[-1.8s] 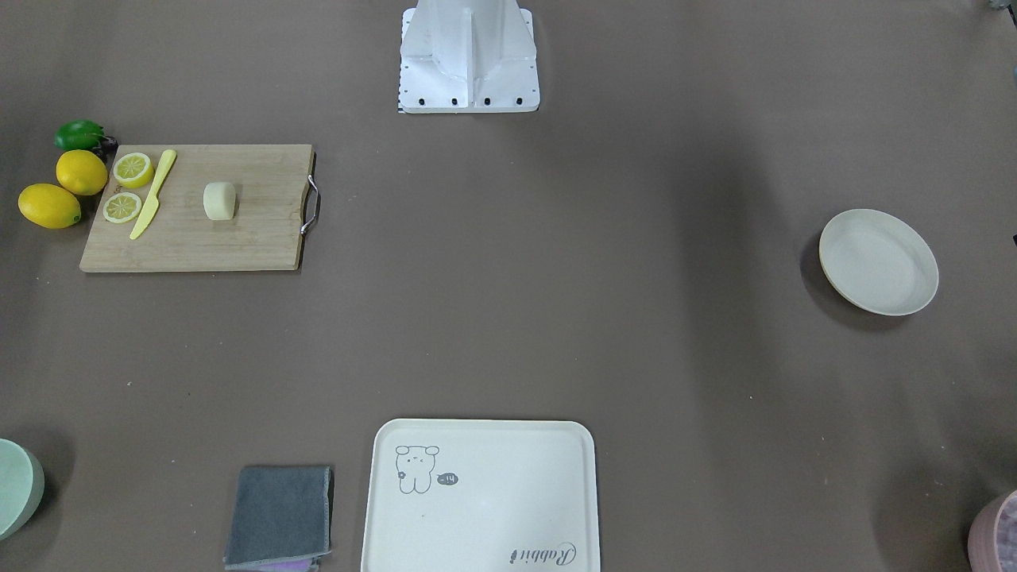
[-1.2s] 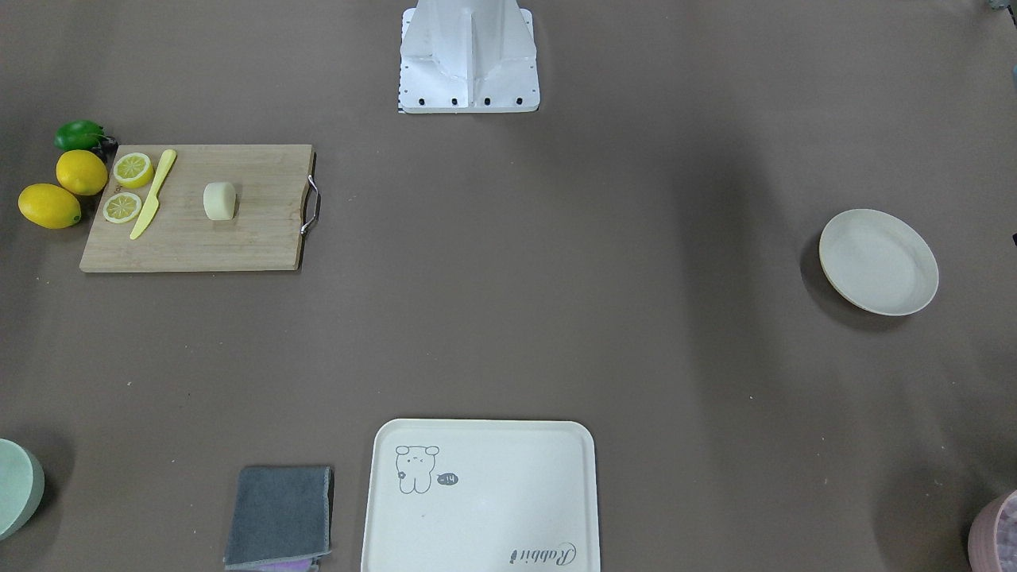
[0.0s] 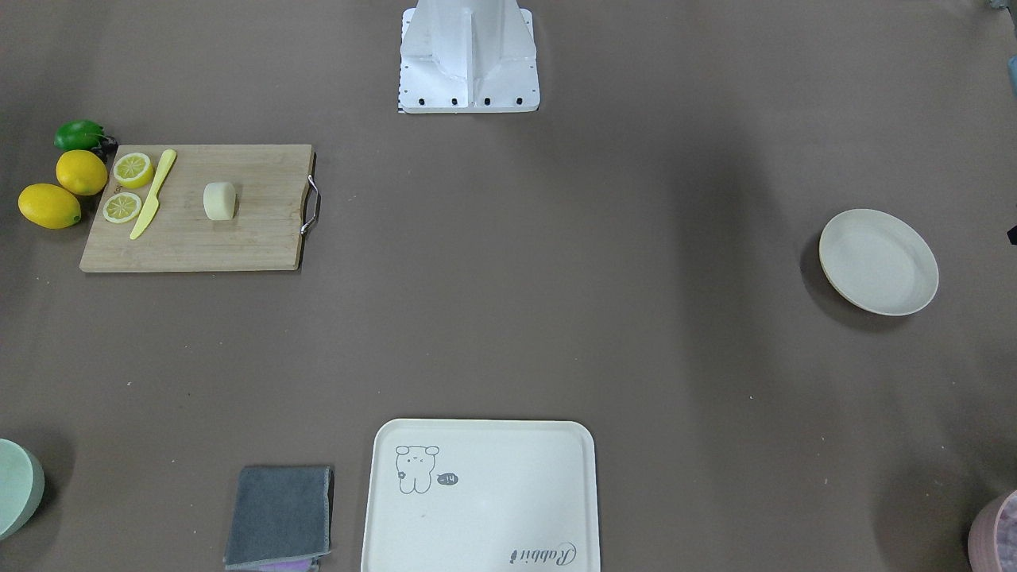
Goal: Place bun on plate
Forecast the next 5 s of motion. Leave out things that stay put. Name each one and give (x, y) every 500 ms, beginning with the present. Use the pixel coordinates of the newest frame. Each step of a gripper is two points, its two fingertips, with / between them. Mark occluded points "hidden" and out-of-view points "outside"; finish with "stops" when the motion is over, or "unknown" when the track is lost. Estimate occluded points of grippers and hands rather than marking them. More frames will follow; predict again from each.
round white plate: (879, 262) (879, 262) (879, 262) (879, 262) (879, 262) (879, 262) (879, 262) (879, 262) (879, 262) (867, 263) (855, 263)
robot's left gripper: outside/(1013, 240) outside/(1012, 238) outside/(1014, 228) outside/(1013, 225) outside/(1013, 225) outside/(1003, 234) outside/(967, 255) (983, 276)/(933, 269) (962, 277)/(923, 271) (947, 275)/(914, 269) (927, 273)/(921, 272)

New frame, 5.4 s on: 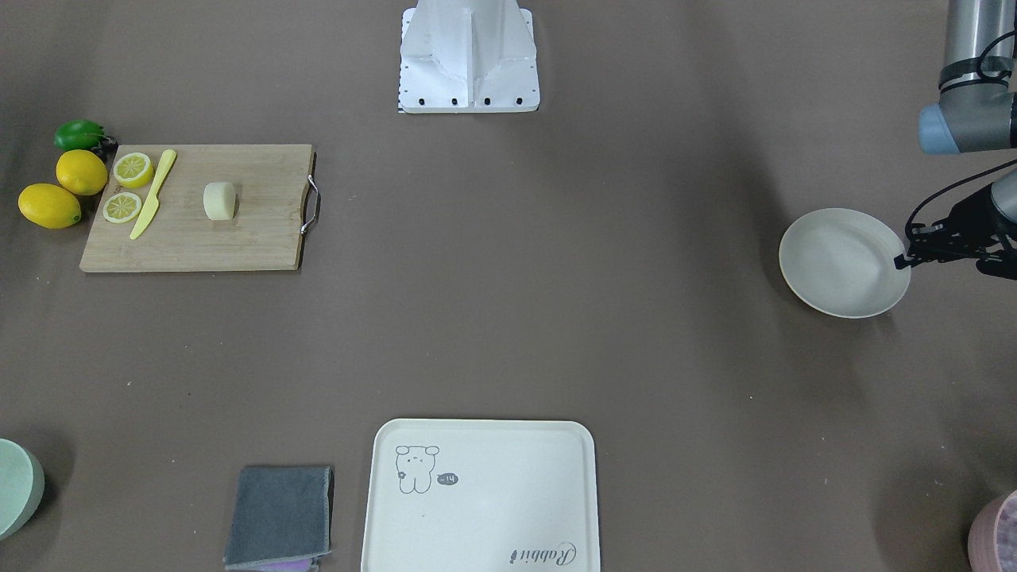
round white plate: (845, 264) (732, 254) (618, 245) (505, 236) (484, 238) (474, 241) stops
small pale bun: (219, 200) (219, 200) (219, 200) (219, 200) (219, 200) (219, 200) (219, 200) (221, 201) (270, 208) (383, 200) (430, 214)
robot's left gripper: (900, 266)/(896, 265) (833, 236)/(830, 236) (664, 209)/(662, 209) (556, 223)/(553, 223) (537, 227)/(534, 227) (527, 225)/(522, 225) (541, 223)/(508, 225) (552, 227)/(511, 230) (616, 237)/(575, 240) (733, 243)/(691, 244) (808, 242)/(766, 241)
robot's right gripper: outside outside (115, 227)/(58, 238) (201, 200)/(149, 210) (233, 190)/(183, 199) (236, 198)/(188, 205) (238, 202)/(195, 207) (227, 205)/(216, 207) (271, 217)/(263, 218) (390, 203)/(384, 204) (450, 224)/(445, 225)

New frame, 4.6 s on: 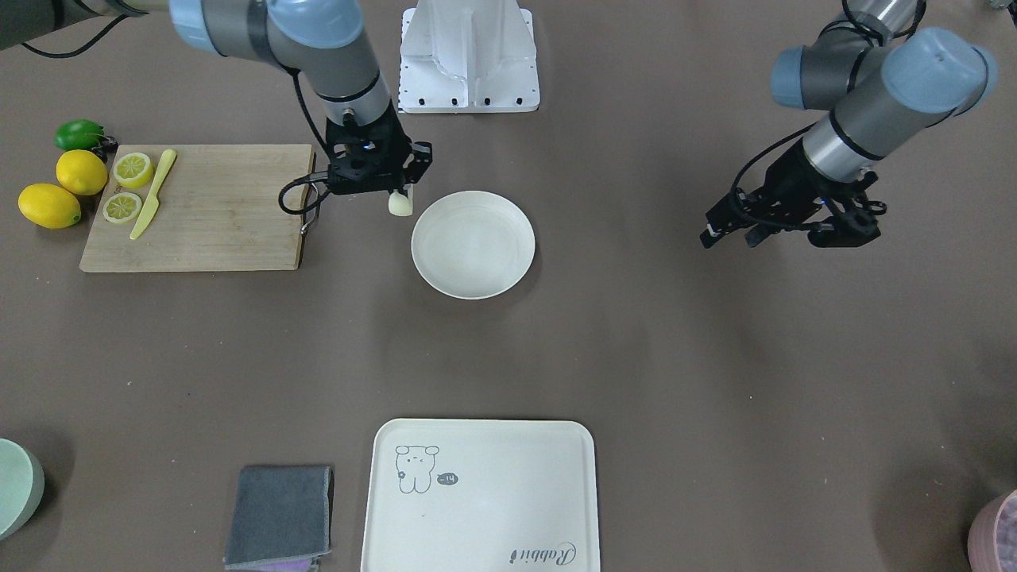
small pale bun: (400, 199) (436, 217) (464, 231) (478, 236) (486, 241) stops
robot's left gripper: (748, 244)/(707, 244) (811, 243)/(769, 241) (815, 246)/(773, 244) (816, 248)/(774, 247) (817, 248)/(774, 247) (817, 247)/(773, 247) (818, 247)/(774, 246) (883, 261)/(832, 256) outside/(957, 237) outside/(1012, 199) outside
robot's right gripper: (404, 204)/(398, 205) (453, 228)/(449, 229) (464, 239)/(460, 239) (480, 245)/(462, 247) (493, 243)/(450, 246) (495, 241)/(448, 245) (467, 232)/(409, 236) (305, 243)/(240, 251) (106, 261)/(31, 278) outside outside

